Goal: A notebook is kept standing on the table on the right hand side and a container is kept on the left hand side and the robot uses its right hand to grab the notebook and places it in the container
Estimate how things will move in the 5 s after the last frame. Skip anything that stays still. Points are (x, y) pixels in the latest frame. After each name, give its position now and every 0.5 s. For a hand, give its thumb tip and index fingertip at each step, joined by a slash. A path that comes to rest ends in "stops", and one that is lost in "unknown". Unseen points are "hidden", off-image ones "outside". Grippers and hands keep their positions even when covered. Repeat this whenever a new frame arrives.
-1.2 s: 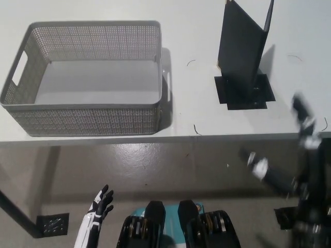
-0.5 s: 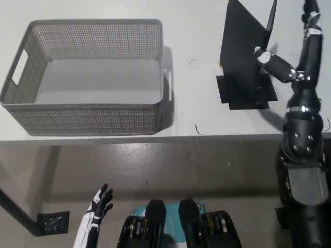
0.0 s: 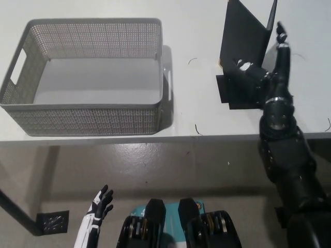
black notebook: (247, 45) (247, 46) (255, 43) (273, 10) hidden (109, 23) (102, 75) (91, 91) (96, 89) (95, 90) (98, 89)
left robot hand: (113, 206)/(107, 185) (114, 206)/(108, 185) (115, 203)/(109, 183) (114, 204)/(109, 183) (117, 204)/(112, 183) (121, 203)/(117, 183) (124, 202)/(120, 181) (125, 201)/(122, 180) (124, 202)/(121, 181) (123, 204)/(120, 182) (121, 203)/(117, 182)
right robot hand: (234, 60)/(279, 22) (239, 49)/(272, 40) (257, 31)/(278, 32) (269, 1)/(282, 3) (205, 0)/(223, 0) (113, 1)/(136, 0) (109, 5)/(152, 0) (139, 3)/(194, 0) (187, 58)/(246, 45) (239, 202)/(281, 156) (242, 218)/(278, 177)

